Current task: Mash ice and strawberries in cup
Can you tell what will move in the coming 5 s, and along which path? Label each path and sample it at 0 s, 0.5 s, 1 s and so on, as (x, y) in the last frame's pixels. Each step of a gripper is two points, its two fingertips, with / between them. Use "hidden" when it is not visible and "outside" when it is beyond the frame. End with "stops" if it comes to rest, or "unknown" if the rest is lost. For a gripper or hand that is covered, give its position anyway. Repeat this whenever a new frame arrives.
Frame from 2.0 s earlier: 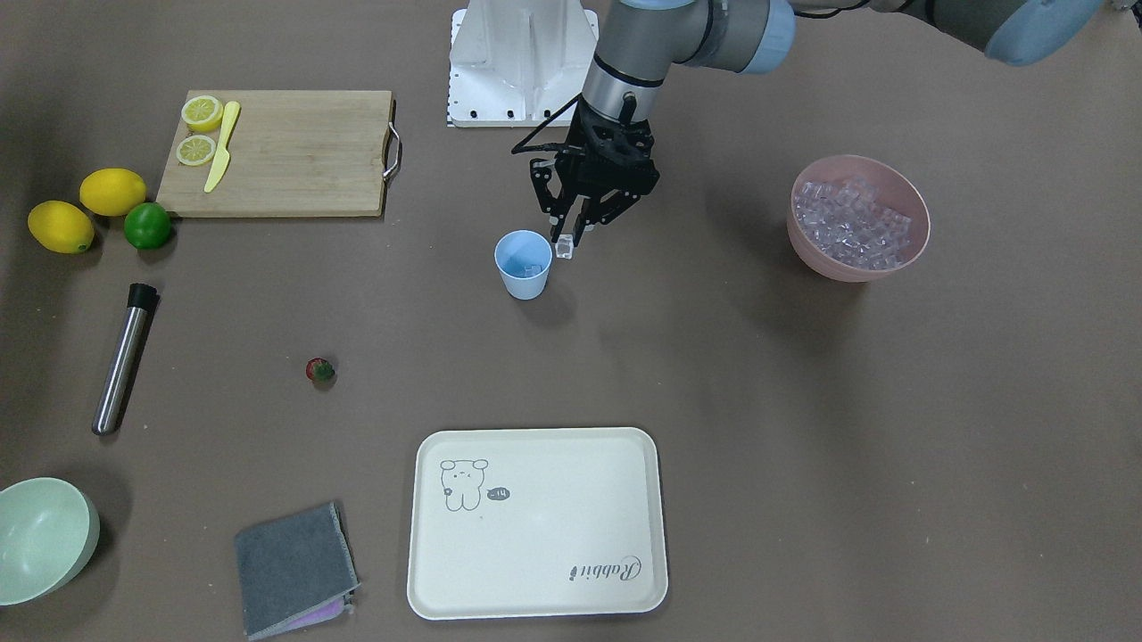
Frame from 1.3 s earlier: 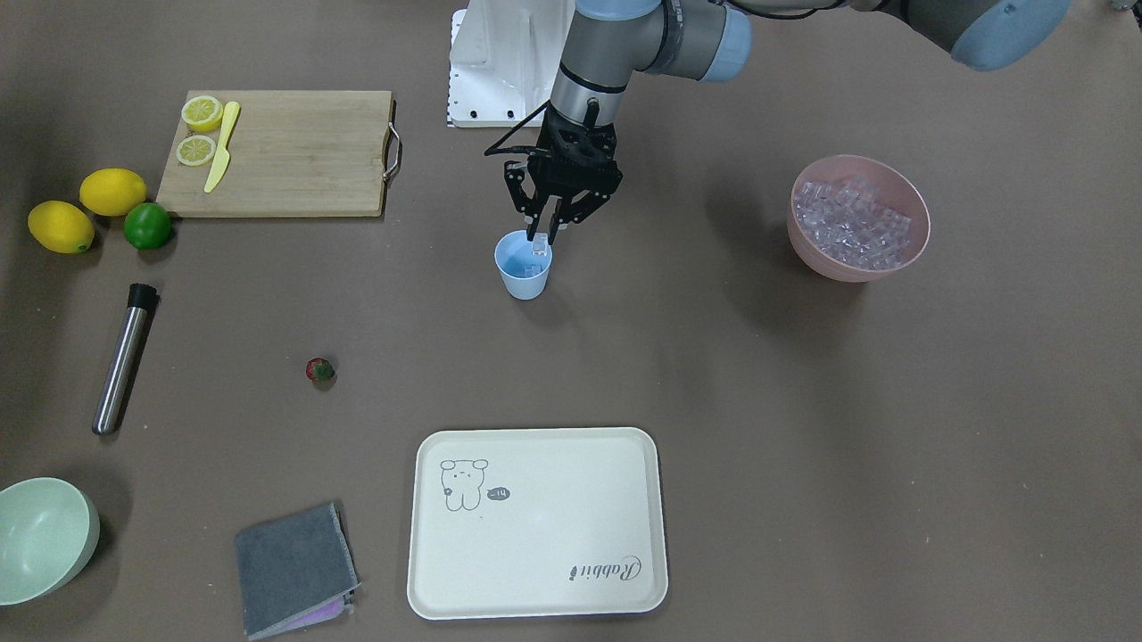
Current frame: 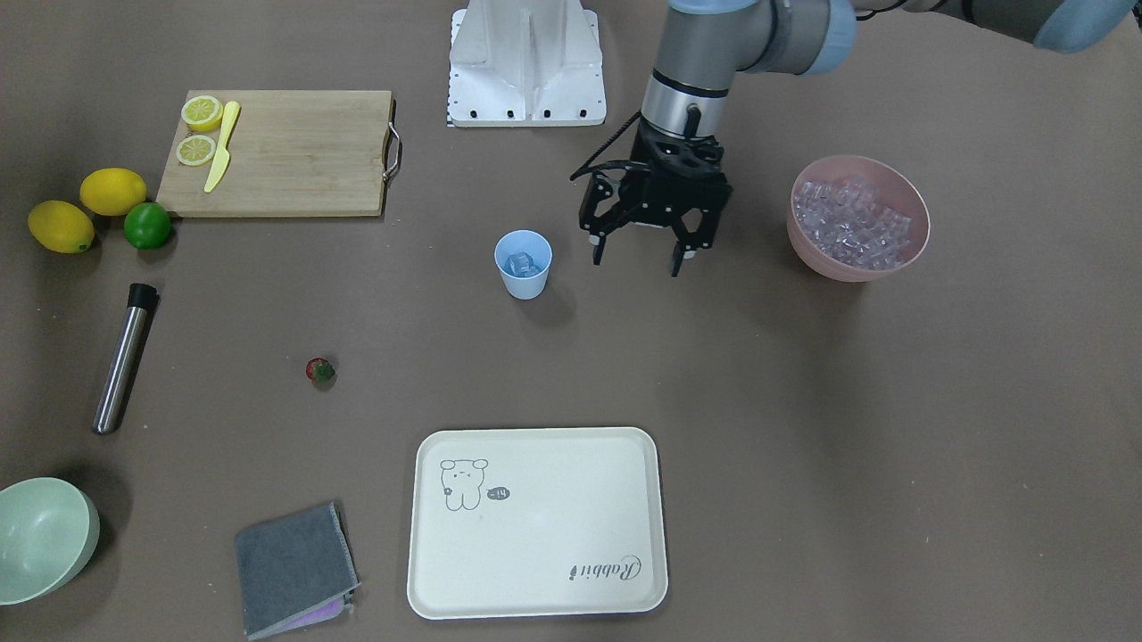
red strawberry: (319, 371) (319, 371) (319, 371) (319, 371) (330, 367) (347, 362) (364, 356) (409, 327) (479, 276) (531, 240) (527, 253)
robot's left gripper: (691, 280)/(621, 269) (816, 305)/(743, 301) (977, 305)/(905, 301) outside/(1095, 272) outside stops
robot's right gripper: outside (110, 309)/(31, 324) (269, 324)/(195, 340) (345, 364)/(279, 379) (357, 359)/(297, 374) (334, 371)/(304, 378) (343, 369)/(319, 375) (462, 319)/(438, 327) (537, 250)/(514, 261) (544, 238)/(522, 248) (535, 247)/(505, 261)

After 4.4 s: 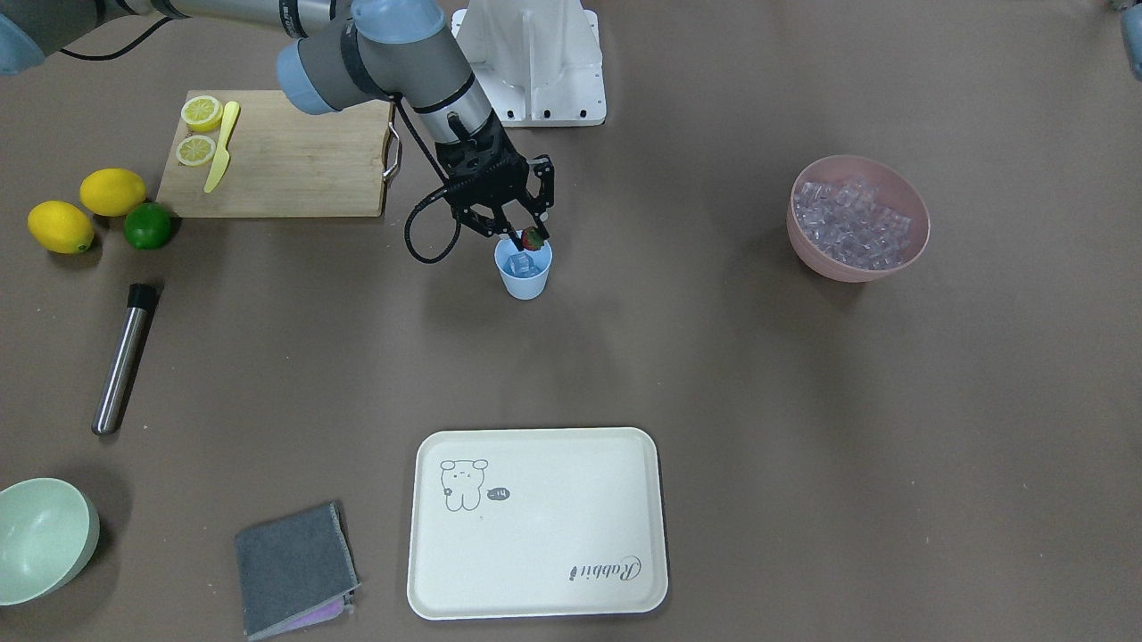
red strawberry: (532, 237) (528, 250) (524, 262) (521, 273) stops
steel muddler with black tip: (123, 358) (123, 358) (123, 358) (123, 358) (123, 358) (123, 358) (123, 358) (123, 358) (123, 359) (123, 360) (130, 327)
robot's right gripper: (546, 237)/(524, 248) (534, 247)/(511, 259) (531, 240)/(472, 264) (383, 290)/(311, 303) (166, 329)/(91, 338) (130, 379)/(56, 381) (135, 398)/(63, 400) (139, 406)/(67, 407) (135, 408)/(70, 410) (122, 413)/(101, 414) (112, 419)/(91, 421)

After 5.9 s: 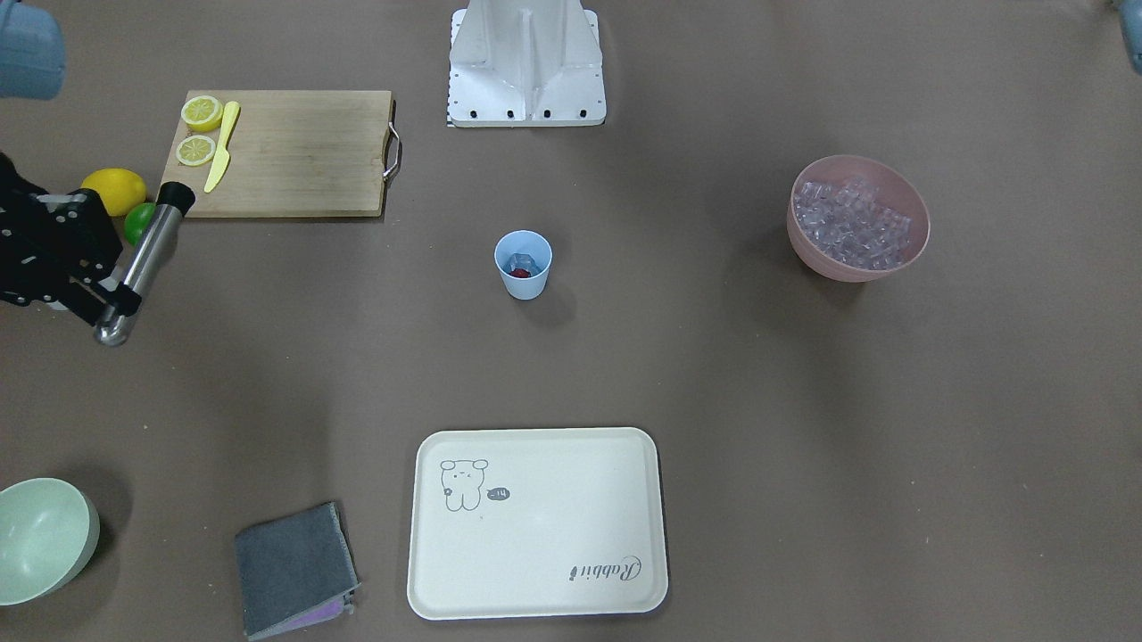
steel muddler with black tip: (143, 264) (261, 242) (380, 219) (498, 197) (508, 202) (508, 210) (515, 217) (521, 225) (523, 235) stops
robot's right gripper: (150, 306)/(125, 318) (306, 253)/(284, 272) (437, 202)/(420, 223) (518, 176)/(504, 198) (506, 184)/(491, 206) (517, 181)/(503, 200) (523, 182)/(508, 201) (530, 204)/(514, 222) (533, 215)/(517, 233) (534, 221)/(519, 238) (536, 226)/(521, 243)

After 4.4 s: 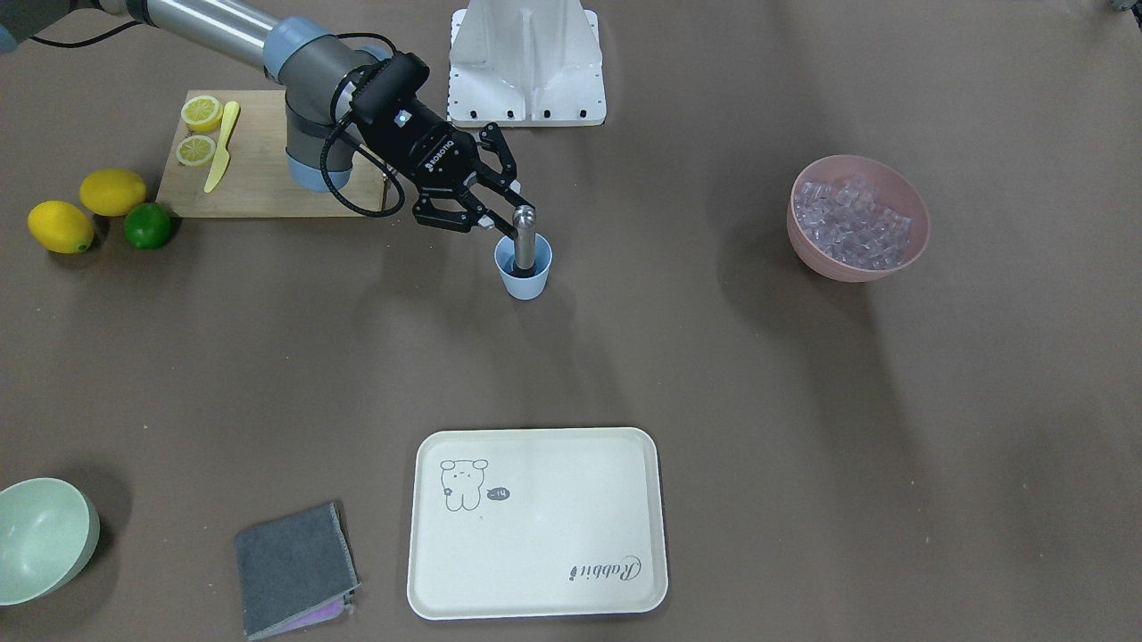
steel muddler with black tip: (525, 243) (529, 237) (534, 231) (538, 225) (537, 227) (535, 230) (532, 237) (531, 244) (535, 226) (455, 239) (300, 278)
robot's right gripper: (535, 218)/(520, 235) (535, 226)/(521, 243) (538, 226)/(524, 243) (551, 202)/(536, 221) (543, 202)/(527, 221) (545, 203)/(530, 222) (544, 216)/(529, 233) (544, 228)/(529, 245) (546, 210)/(530, 228) (540, 188)/(520, 207) (429, 292)/(405, 308)

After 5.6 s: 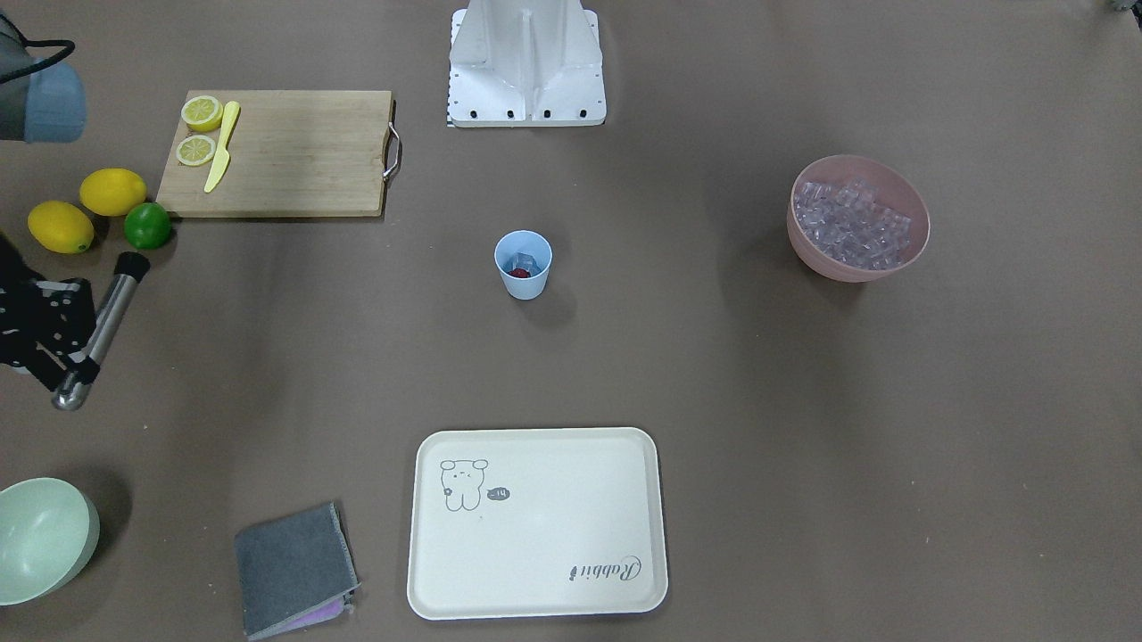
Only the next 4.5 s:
steel muddler with black tip: (100, 330) (117, 331) (134, 333) (142, 336) (141, 340) stops
robot's left gripper: outside outside outside outside outside outside outside outside outside/(1137, 290) outside
robot's right gripper: (102, 381)/(75, 388) (87, 373)/(62, 372) (134, 381)/(111, 380) (145, 391)/(123, 391) (139, 394)/(114, 394) (136, 401)/(61, 399) outside outside outside outside

